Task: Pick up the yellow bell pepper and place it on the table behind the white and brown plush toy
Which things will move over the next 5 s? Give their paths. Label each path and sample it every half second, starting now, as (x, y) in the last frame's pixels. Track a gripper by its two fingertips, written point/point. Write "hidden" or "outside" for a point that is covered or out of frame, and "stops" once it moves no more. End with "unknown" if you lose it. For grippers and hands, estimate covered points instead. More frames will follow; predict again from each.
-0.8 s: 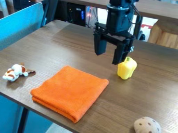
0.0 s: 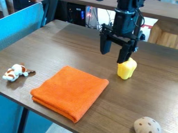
yellow bell pepper: (127, 68) (127, 68) (127, 68) (127, 68) (127, 69) (128, 70) (125, 56) (80, 40) (39, 31) (19, 37) (14, 51)
black robot gripper: (104, 53)/(120, 63) (111, 52)/(126, 61) (114, 52)/(129, 61) (118, 57)/(129, 63) (122, 61)/(130, 66) (123, 63)/(127, 65) (118, 49)/(122, 50) (73, 32)/(77, 33) (32, 23)/(35, 24) (12, 28)/(15, 29) (9, 42)/(13, 43)

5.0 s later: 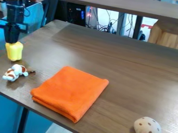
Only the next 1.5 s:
black robot gripper: (9, 42)/(13, 43) (12, 42)/(16, 43) (19, 36)/(29, 39) (26, 31)/(42, 35)

